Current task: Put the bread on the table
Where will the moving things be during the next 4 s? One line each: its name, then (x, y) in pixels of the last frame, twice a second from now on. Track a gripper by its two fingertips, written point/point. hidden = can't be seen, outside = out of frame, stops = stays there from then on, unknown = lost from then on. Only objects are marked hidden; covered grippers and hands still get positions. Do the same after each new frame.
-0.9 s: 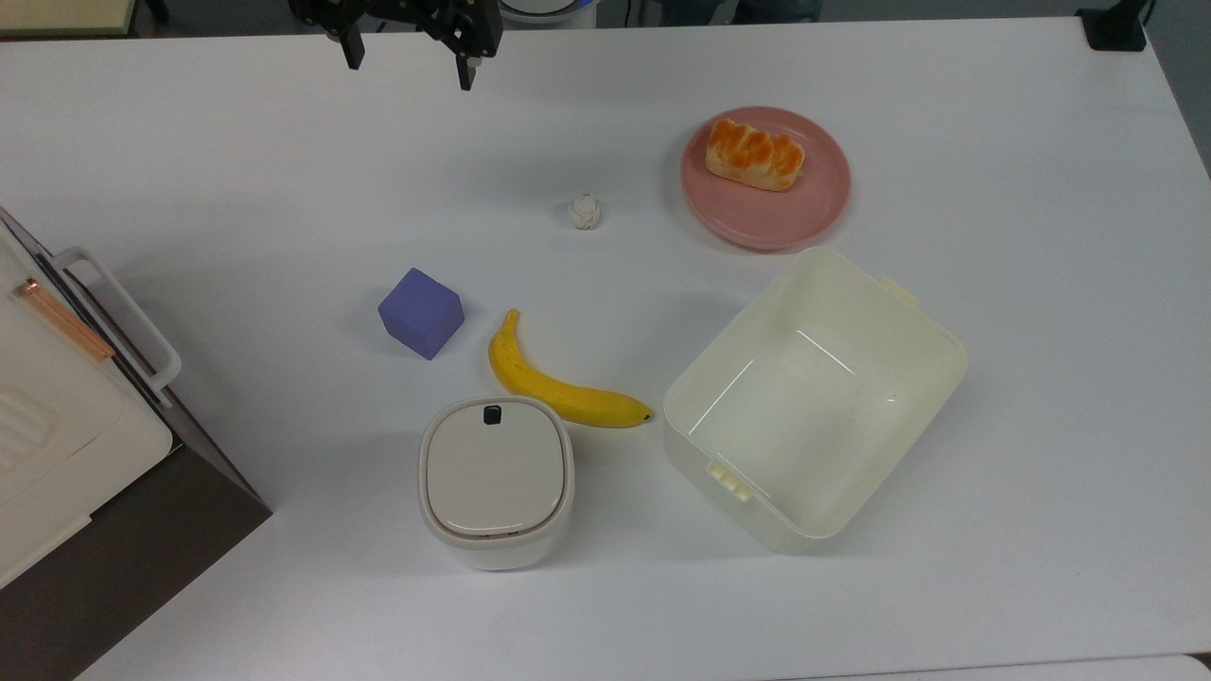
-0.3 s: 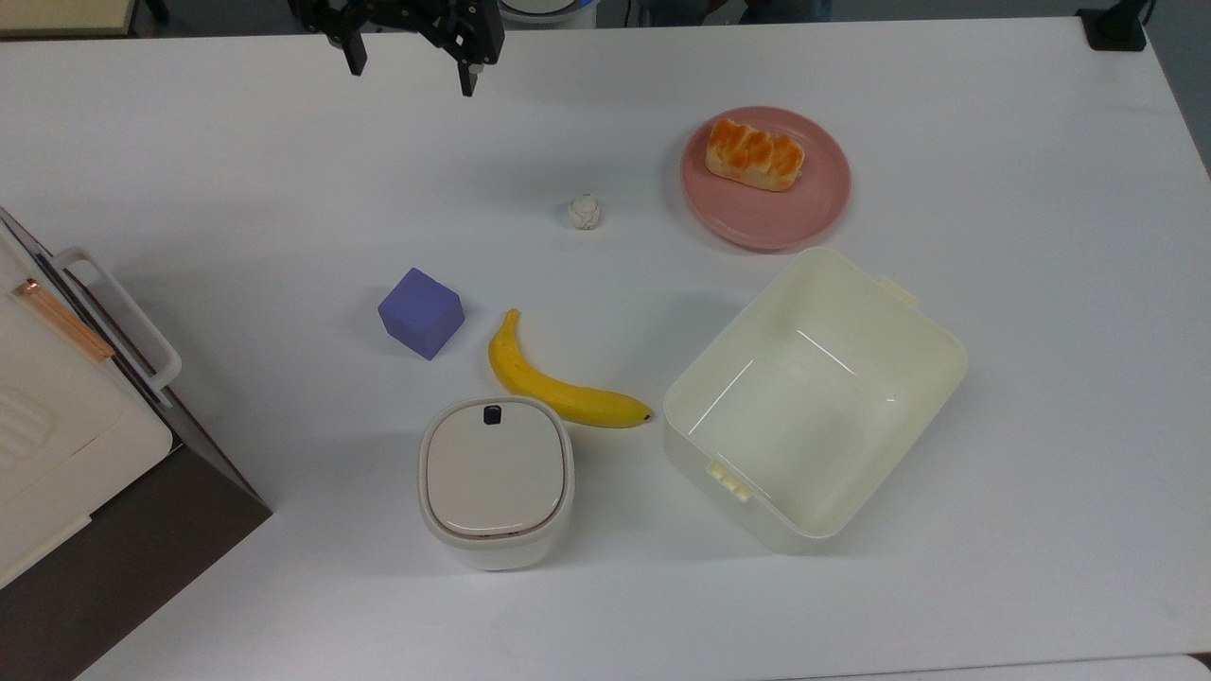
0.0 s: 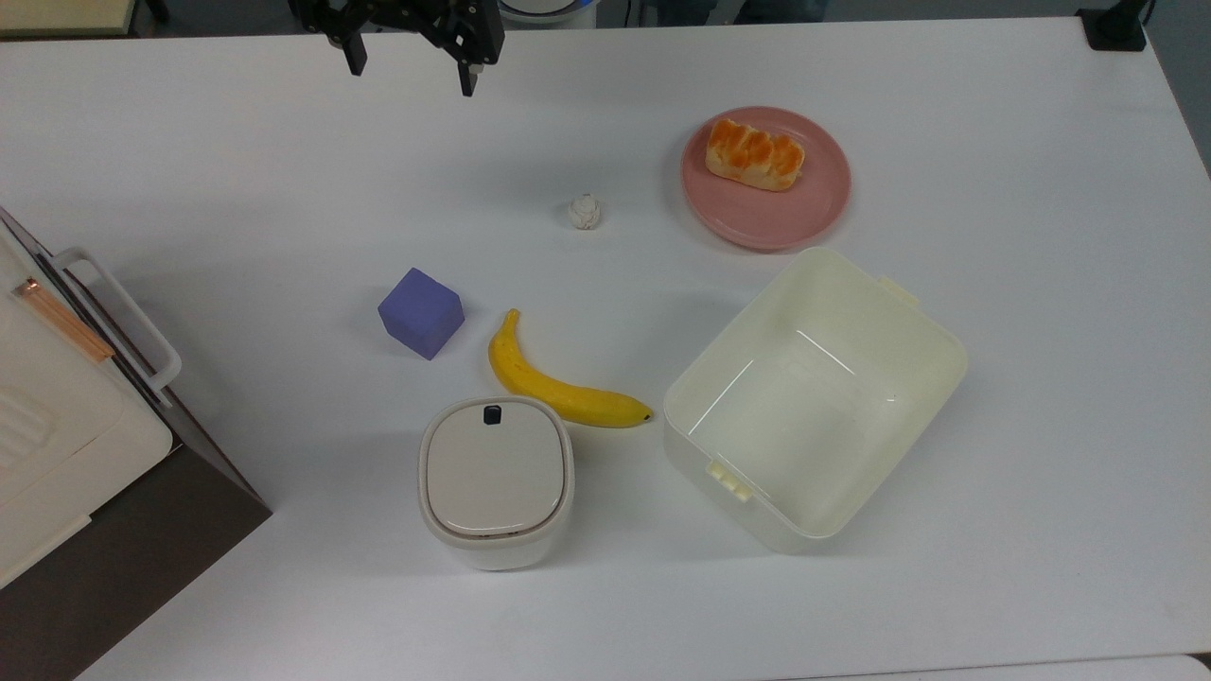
toasted bread loaf: (755, 155) (755, 155) (755, 155) (755, 155) (753, 155) (732, 183) (655, 223) (625, 210) (624, 210)
gripper: (366, 72)/(465, 91) (398, 83)/(498, 98) (603, 119)/(689, 93) (761, 164)/(810, 118) (766, 179)/(798, 130) (736, 195)/(766, 163) (607, 233)/(654, 208) (502, 257)/(576, 232) (403, 172)/(499, 183)

